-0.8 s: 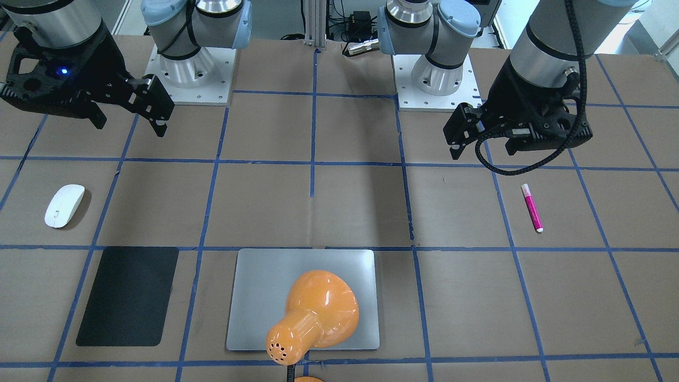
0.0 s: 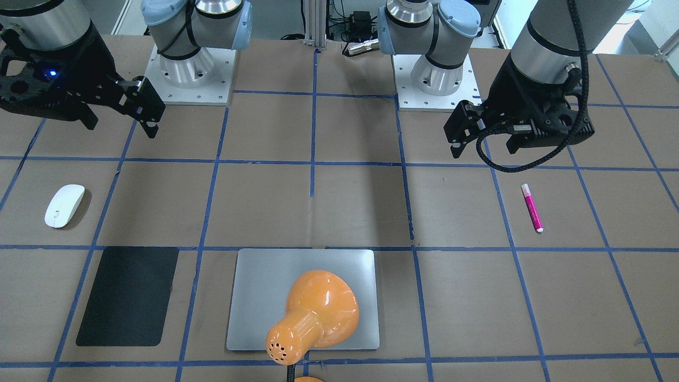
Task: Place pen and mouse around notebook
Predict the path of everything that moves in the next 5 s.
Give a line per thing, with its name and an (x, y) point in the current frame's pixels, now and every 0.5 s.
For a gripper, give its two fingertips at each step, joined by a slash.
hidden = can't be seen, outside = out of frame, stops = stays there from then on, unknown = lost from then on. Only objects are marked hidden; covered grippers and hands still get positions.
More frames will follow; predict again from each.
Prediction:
white computer mouse: (65, 206) (65, 206) (65, 206) (65, 206) (65, 206) (62, 209) (58, 213) (54, 217) (77, 261) (96, 286) (109, 290)
pink pen: (532, 208) (532, 208) (532, 208) (532, 208) (532, 208) (534, 208) (536, 208) (539, 208) (526, 205) (482, 203) (413, 202)
robot's left gripper: (506, 151)/(455, 155) (510, 159)/(460, 161) (561, 193)/(520, 195) (561, 206)/(526, 207) (556, 202)/(523, 203) (551, 204)/(525, 205) (545, 205)/(526, 206) (537, 204)/(532, 204) (535, 201)/(529, 202) (475, 191)/(469, 194) (379, 187)/(377, 193)
robot's right gripper: (150, 134)/(94, 126) (81, 143)/(25, 138) (53, 172)/(3, 172) (72, 202)/(30, 199) (76, 202)/(37, 201) (83, 201)/(47, 199) (82, 202)/(52, 201) (74, 209)/(48, 209) (85, 247)/(56, 248) (136, 287)/(108, 287) (149, 290)/(121, 290)

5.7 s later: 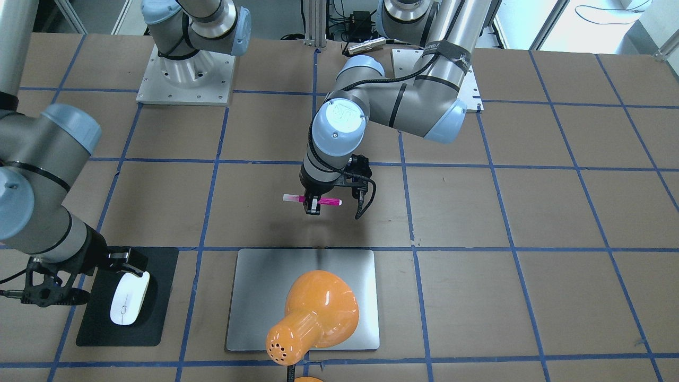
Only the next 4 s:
robot's left gripper: (309, 197)/(308, 204) (305, 200)/(305, 207) (306, 200)/(306, 207) (317, 190)/(309, 219) (373, 175)/(351, 204) (473, 148)/(435, 164) (504, 162)/(457, 169) (493, 174)/(444, 175) (493, 169)/(443, 168)
robot's right gripper: (143, 271)/(98, 270) (171, 201)/(120, 198) (185, 135)/(132, 129) stops

